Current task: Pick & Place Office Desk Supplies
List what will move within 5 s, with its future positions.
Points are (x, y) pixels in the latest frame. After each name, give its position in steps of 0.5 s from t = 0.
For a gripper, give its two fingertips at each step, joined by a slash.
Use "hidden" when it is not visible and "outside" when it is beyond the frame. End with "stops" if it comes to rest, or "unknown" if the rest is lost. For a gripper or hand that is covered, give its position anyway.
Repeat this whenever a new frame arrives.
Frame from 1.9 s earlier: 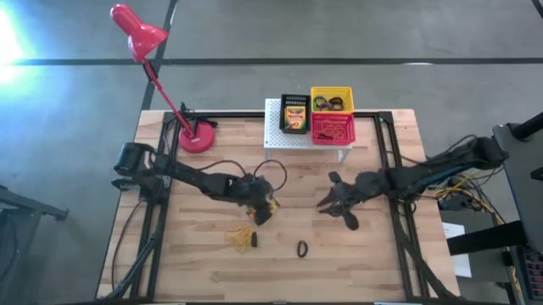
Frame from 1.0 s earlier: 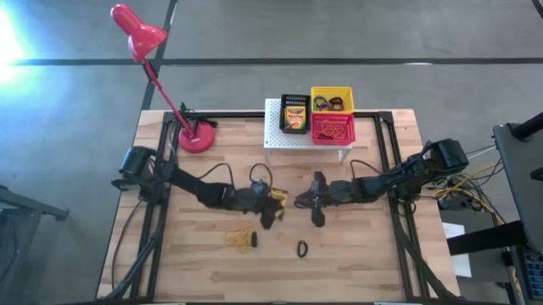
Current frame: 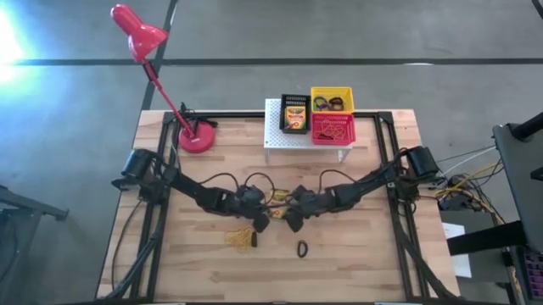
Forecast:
yellow crayon box: (279, 204) (283, 203) (282, 203) (281, 203) (280, 205) (284, 210) (291, 212) (293, 214) (296, 216) (298, 216) (301, 216)
robot's left gripper: (268, 208)/(268, 208) (272, 210)/(272, 210) (274, 210)/(274, 210) (275, 210)/(275, 210) (277, 208)/(277, 208) (268, 206)/(268, 206) (272, 202)/(275, 205) (284, 206)/(289, 217) (291, 211)/(292, 219) (278, 209)/(280, 214) (283, 207)/(285, 213)
robot's right gripper: (283, 216)/(289, 211) (291, 215)/(296, 210) (287, 211)/(293, 206) (285, 209)/(290, 205) (291, 210)/(293, 209) (296, 208)/(296, 207) (302, 209)/(302, 209) (301, 209)/(301, 209) (302, 211)/(302, 211) (311, 242)/(311, 240) (306, 230)/(306, 228)

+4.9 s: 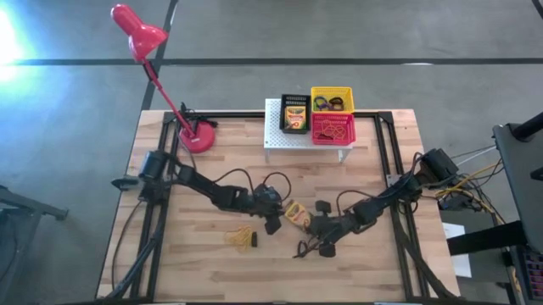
yellow crayon box: (300, 216) (305, 214) (307, 213) (305, 207) (298, 204) (298, 204) (298, 200) (298, 196) stops
robot's left gripper: (282, 207)/(284, 213) (293, 205)/(294, 211) (302, 214)/(302, 221) (302, 212)/(303, 218) (298, 207)/(299, 216) (294, 207)/(295, 218) (292, 207)/(293, 218) (292, 208)/(291, 218) (292, 203)/(293, 217) (291, 203)/(293, 216) (288, 197)/(291, 208)
robot's right gripper: (306, 230)/(306, 228) (306, 229)/(306, 228) (304, 217)/(304, 216) (304, 216)/(304, 215) (304, 216)/(304, 215) (306, 227)/(305, 221) (304, 216)/(302, 210) (303, 204)/(303, 204) (299, 205)/(299, 205) (299, 209)/(299, 209) (306, 216)/(305, 208)

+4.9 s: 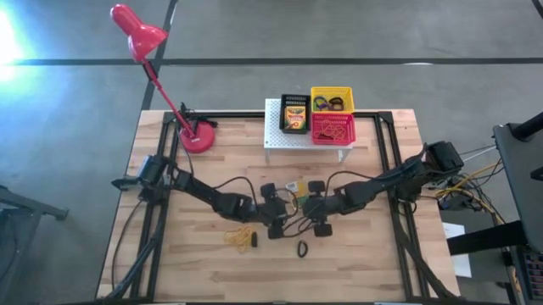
yellow crayon box: (299, 194) (299, 194) (299, 194) (300, 196) (301, 203) (302, 209) (301, 210) (299, 209) (293, 192) (291, 151) (296, 104)
robot's left gripper: (289, 202)/(292, 214) (288, 181)/(290, 184) (289, 182)/(289, 182) (288, 183)/(289, 183) (288, 195)/(288, 195) (297, 208)/(297, 215) (301, 208)/(301, 220) (301, 209)/(301, 215) (295, 205)/(296, 207) (290, 137)/(290, 139) (295, 102)/(295, 103)
robot's right gripper: (305, 215)/(304, 209) (304, 213)/(302, 204) (307, 212)/(304, 203) (305, 202)/(305, 199) (310, 215)/(310, 214) (314, 213)/(313, 212) (310, 212)/(310, 211) (306, 211)/(306, 208) (315, 208)/(316, 201) (320, 201)/(323, 195) (318, 200)/(320, 195)

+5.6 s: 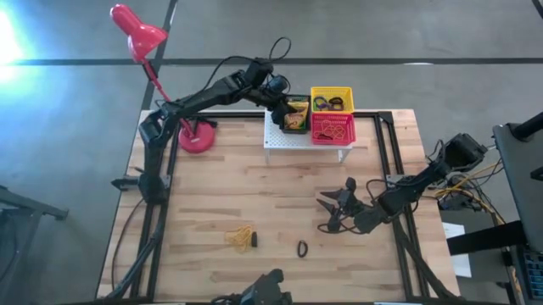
black hair tie: (302, 249) (302, 249) (302, 249) (303, 248) (306, 247) (309, 245) (314, 215) (321, 144) (323, 102) (324, 104) (326, 99)
robot's left gripper: (295, 109)/(295, 111) (297, 109)/(298, 113) (282, 95)/(285, 100) (294, 160)/(295, 167) (285, 204)/(287, 211) (274, 195)/(277, 200) (272, 178)/(276, 183) (269, 159)/(273, 163) (267, 153)/(271, 158) stops
robot's right gripper: (317, 199)/(320, 194) (317, 199)/(320, 193) (318, 199)/(321, 193) (317, 206)/(319, 201) (305, 242)/(303, 232) (304, 248)/(300, 240) (308, 222)/(308, 221) (329, 115)/(330, 114) (328, 101)/(328, 100) (320, 108)/(320, 107) (329, 96)/(330, 95)

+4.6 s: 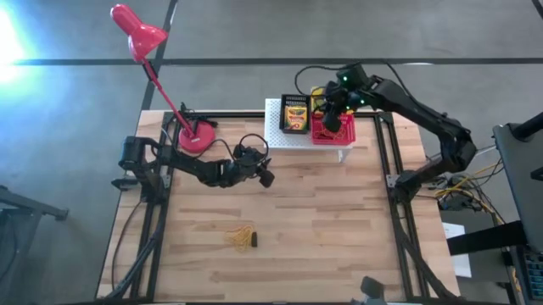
yellow rubber band: (235, 237) (235, 237) (235, 237) (235, 237) (235, 237) (235, 237) (237, 234) (255, 213) (284, 186) (289, 195) (289, 200)
yellow rubber band: (238, 238) (238, 238) (238, 238) (238, 238) (238, 238) (238, 238) (239, 236) (251, 229) (267, 226) (267, 226) (272, 223)
robot's left gripper: (266, 154)/(271, 158) (266, 154)/(270, 158) (266, 155)/(271, 159) (275, 167)/(278, 174) (242, 216)/(245, 223) (230, 230)/(232, 237) (232, 235)/(233, 236) (261, 210)/(261, 211) (286, 172)/(286, 173) (295, 195)/(295, 196) (281, 185)/(283, 190)
robot's right gripper: (320, 110)/(321, 109) (330, 95)/(331, 94) (328, 96)/(333, 90) (308, 150)/(309, 142) (299, 217)/(297, 211) (282, 220)/(281, 214) (279, 222)/(278, 216) (298, 205)/(299, 201) (309, 199)/(309, 195) (314, 204)/(314, 198) (306, 209)/(306, 203)

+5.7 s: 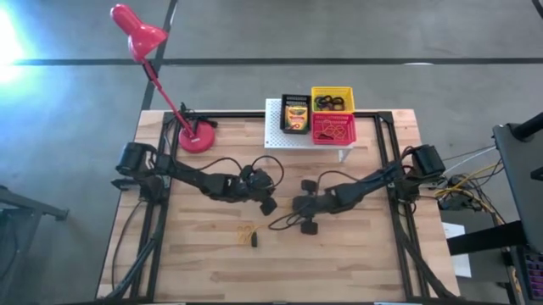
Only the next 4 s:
yellow rubber band: (289, 208) (301, 192) (326, 135) (337, 111) (334, 123) (329, 130) stops
yellow rubber band: (278, 219) (291, 208) (299, 205) (300, 207) (300, 207) (300, 207) (300, 207) (300, 207) (317, 216)
robot's right gripper: (294, 209)/(294, 209) (299, 197)/(299, 197) (329, 129)/(329, 129) (343, 102)/(343, 102) (341, 112)/(341, 112) (335, 133)/(337, 128) (310, 205)/(308, 200) (298, 207)/(297, 199) (312, 210)/(312, 209)

